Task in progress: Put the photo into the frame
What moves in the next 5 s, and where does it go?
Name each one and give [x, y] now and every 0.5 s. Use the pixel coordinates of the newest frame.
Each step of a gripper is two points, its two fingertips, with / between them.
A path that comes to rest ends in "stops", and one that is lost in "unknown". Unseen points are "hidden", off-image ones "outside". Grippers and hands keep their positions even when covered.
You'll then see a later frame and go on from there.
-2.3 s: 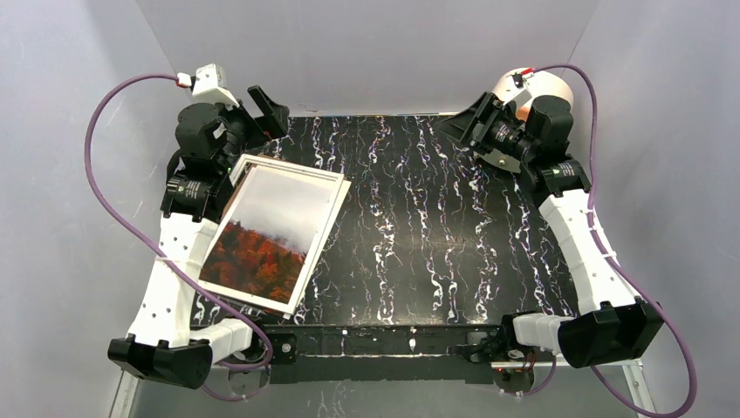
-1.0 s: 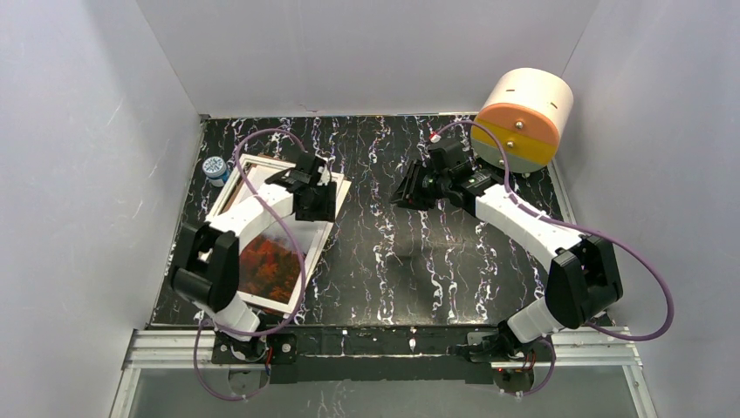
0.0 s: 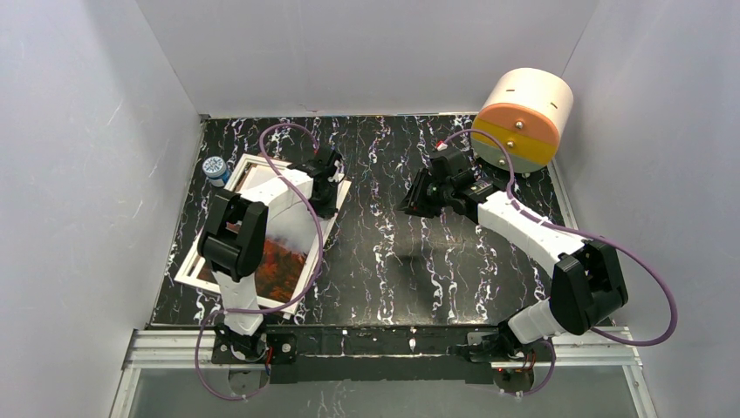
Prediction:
white picture frame: [264, 229] [286, 224] [333, 236] [341, 234] [341, 234] [345, 232] [379, 226] [403, 228] [411, 230] stops
robot's left gripper: [325, 216]/[329, 216] [346, 197]/[351, 197] [391, 217]/[396, 217] [388, 207]/[413, 202] [294, 191]/[315, 184] [261, 229]/[276, 221] [258, 230]/[271, 221] [255, 225]/[267, 217] [255, 221]/[267, 213] [274, 208]/[295, 194] [281, 227]/[309, 217]
robot's right gripper: [399, 207]/[406, 210] [404, 212]/[414, 216] [412, 234]/[432, 242] [401, 247]/[421, 255] [393, 242]/[410, 244] [406, 238]/[410, 239] [440, 229]/[445, 230] [464, 229]/[468, 228] [462, 225]/[481, 224] [377, 200]/[393, 208] [333, 193]/[346, 203]

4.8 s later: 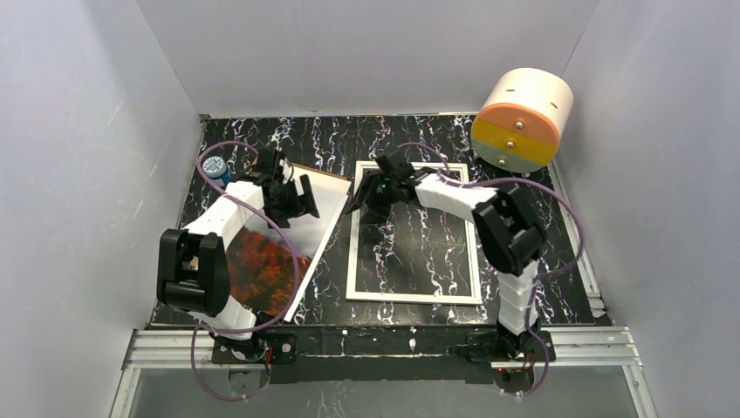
robot's left gripper: [288, 225]/[316, 215] [280, 228]/[307, 219] [280, 227]/[309, 219] [285, 233]/[304, 228] [282, 234]/[298, 230] [282, 234]/[298, 230] [278, 214]/[306, 207] [291, 210]/[320, 208] [298, 209]/[325, 212] [307, 216]/[321, 218] [299, 216]/[325, 220]
robot's right gripper: [347, 211]/[361, 220] [335, 193]/[349, 204] [328, 195]/[345, 206] [328, 199]/[336, 205] [329, 201]/[333, 204] [317, 193]/[322, 196] [316, 197]/[321, 201] [316, 192]/[316, 192] [325, 194]/[325, 194] [328, 197]/[328, 197] [331, 199]/[331, 199]

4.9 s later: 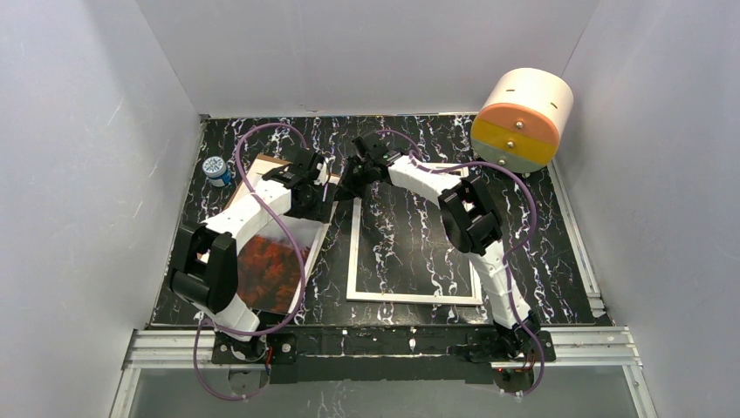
autumn forest photo: [274, 237] [274, 239] [274, 239] [274, 239] [274, 239] [274, 239] [270, 236] [262, 228] [260, 227] [262, 224] [264, 220]
robot's left gripper: [300, 216]/[324, 220] [298, 231]/[326, 236] [293, 233]/[319, 238] [297, 234]/[326, 240] [295, 236]/[324, 242] [294, 237]/[324, 243] [295, 238]/[319, 243] [288, 247]/[306, 251] [292, 249]/[306, 251] [297, 252]/[306, 252] [289, 249]/[304, 248]
robot's right gripper: [331, 199]/[331, 199] [334, 198]/[334, 198] [335, 198]/[335, 198] [335, 198]/[335, 198] [335, 198]/[335, 198] [335, 198]/[335, 198] [335, 198]/[335, 198] [336, 211]/[337, 212] [328, 213]/[334, 217] [319, 234]/[321, 236] [316, 235]/[316, 235]

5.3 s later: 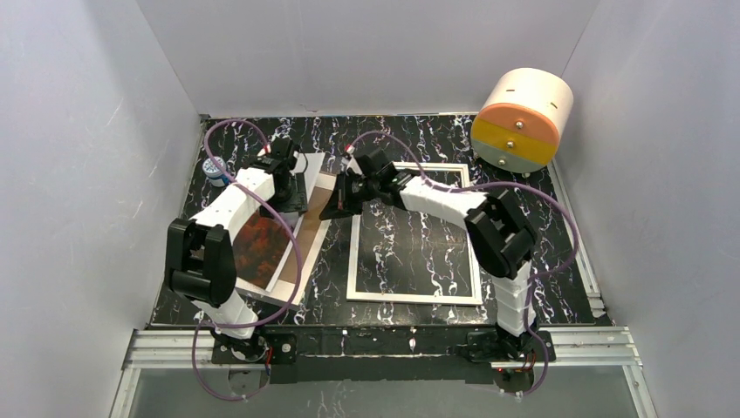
clear plastic sheet: [290, 234] [352, 228] [396, 225] [394, 229] [392, 230] [402, 230] [411, 228] [409, 217] [407, 209] stops
robot's left gripper: [273, 216]/[297, 214] [276, 206]/[303, 200] [305, 213]/[327, 206] [314, 224]/[330, 219] [322, 227]/[333, 222] [321, 226]/[335, 220] [323, 211]/[343, 204] [333, 212]/[350, 206] [337, 210]/[351, 205] [343, 211]/[358, 206] [351, 209]/[355, 208]
robot's right gripper: [321, 217]/[321, 217] [381, 203]/[381, 203] [426, 211]/[426, 211] [421, 217]/[427, 223] [410, 218]/[418, 228] [411, 218]/[411, 218] [442, 219]/[442, 219] [443, 213]/[443, 213] [440, 208]/[440, 208] [438, 208]/[438, 208] [437, 200]/[437, 200]

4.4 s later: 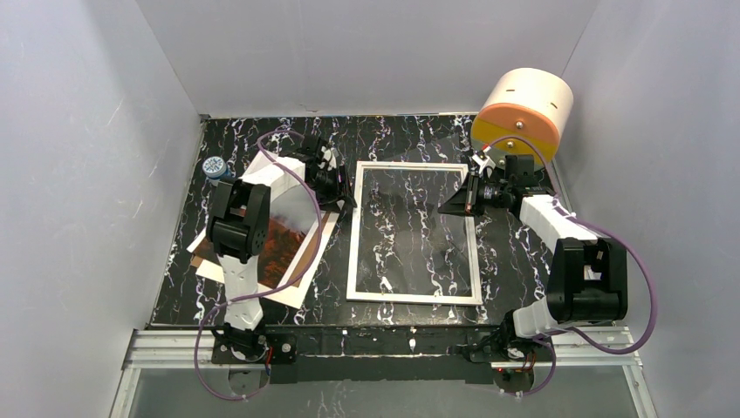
white picture frame: [414, 231] [411, 231] [408, 231] [400, 231] stops
clear plastic sheet: [406, 210] [404, 210] [401, 209] [398, 210] [397, 210] [395, 210] [394, 209] [394, 210] [394, 211] [394, 219] [394, 226]
robot's left gripper: [342, 211]/[356, 206] [351, 209]/[356, 208] [347, 208]/[351, 207] [334, 206]/[347, 204] stops
robot's right gripper: [438, 209]/[438, 209] [437, 201]/[437, 201] [430, 201]/[430, 201] [426, 200]/[426, 200] [423, 196]/[423, 196] [420, 195]/[420, 195] [419, 195]/[419, 195] [418, 195]/[418, 195] [419, 192]/[419, 192] [419, 197]/[419, 197] [424, 215]/[429, 220]

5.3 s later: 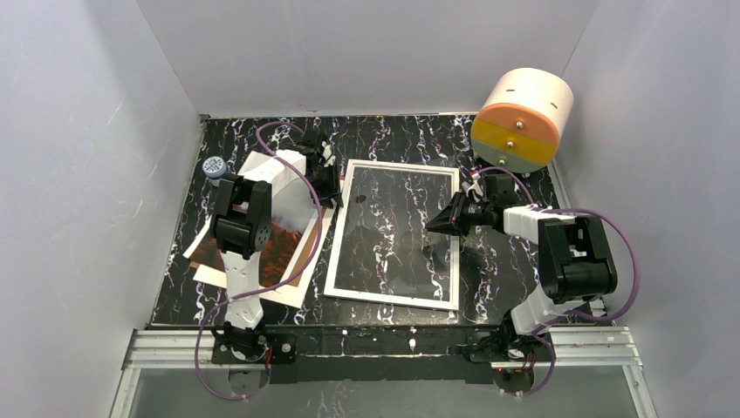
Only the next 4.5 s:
robot's right gripper: [426, 226]/[427, 227] [424, 215]/[424, 215] [419, 209]/[419, 209] [419, 215]/[419, 215] [422, 218]/[422, 218] [424, 220]/[424, 220] [425, 221]/[425, 221] [425, 223]/[425, 223] [425, 227]/[425, 227] [426, 230]/[426, 230]

